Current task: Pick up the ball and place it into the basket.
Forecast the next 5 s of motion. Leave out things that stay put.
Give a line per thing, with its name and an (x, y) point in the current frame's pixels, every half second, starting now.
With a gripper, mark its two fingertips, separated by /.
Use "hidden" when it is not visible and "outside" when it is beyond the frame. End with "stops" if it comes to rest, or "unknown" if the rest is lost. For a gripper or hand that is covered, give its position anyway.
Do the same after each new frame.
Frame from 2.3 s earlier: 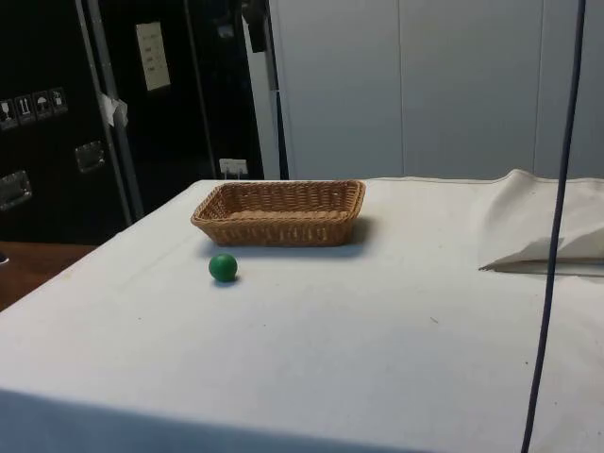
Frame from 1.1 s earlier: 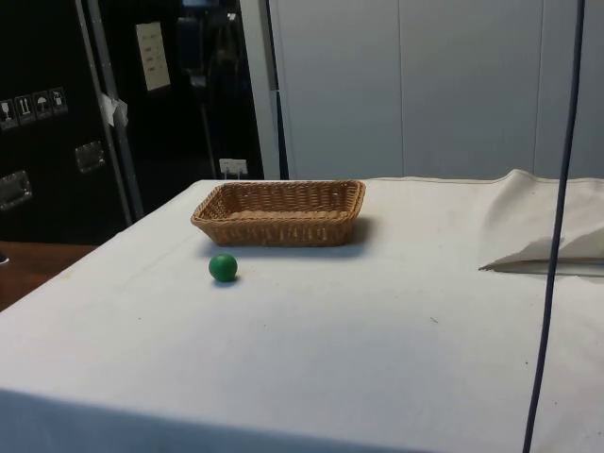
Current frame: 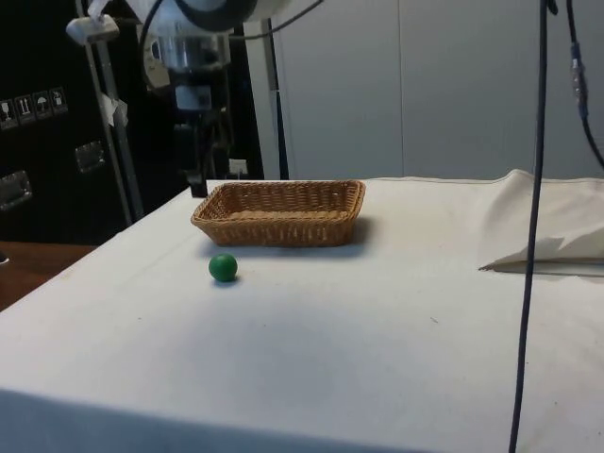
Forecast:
green ball: (223, 267) (223, 267) (223, 267) (223, 267) (223, 268) (220, 263) (214, 239) (208, 205) (208, 167) (212, 137) (219, 134)
black robot gripper: (199, 193)/(222, 171) (202, 229)/(224, 203) (206, 263)/(228, 234) (212, 284)/(232, 255) (214, 282)/(229, 260) (214, 276)/(226, 260) (208, 252)/(220, 237) (202, 217)/(214, 203) (200, 177)/(215, 166) (203, 146)/(218, 136) (211, 142)/(226, 133)

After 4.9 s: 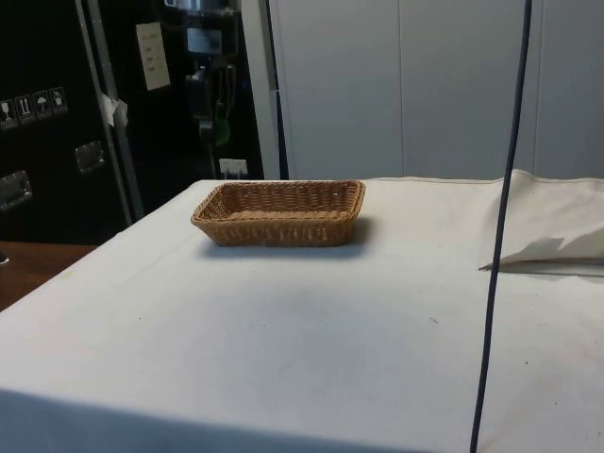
green ball: (216, 132) (230, 143) (244, 154) (255, 166) (261, 177) (264, 190) (265, 204) (267, 218) stops
black robot gripper: (208, 140)/(223, 131) (224, 150)/(236, 141) (239, 161)/(250, 152) (249, 175)/(260, 164) (256, 186)/(266, 175) (258, 198)/(270, 184) (260, 210)/(274, 193) (262, 223)/(278, 202) (259, 193)/(276, 177) (255, 163)/(274, 152) (250, 159)/(266, 147)

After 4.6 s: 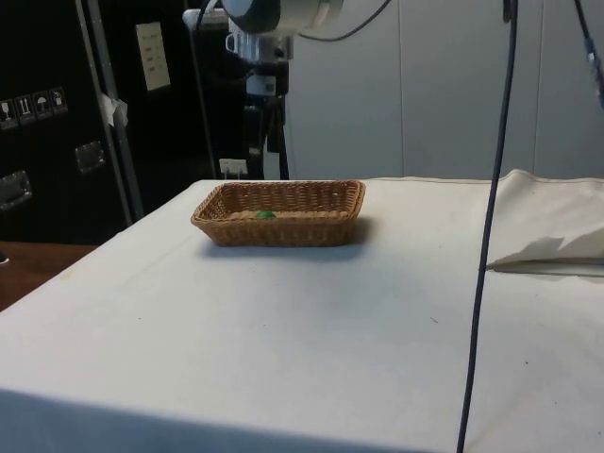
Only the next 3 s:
black robot gripper: (255, 160)/(274, 149) (249, 159)/(264, 146) (243, 159)/(256, 144) (240, 166)/(248, 149) (241, 168)/(244, 150) (243, 157)/(246, 139) (238, 144)/(244, 127)

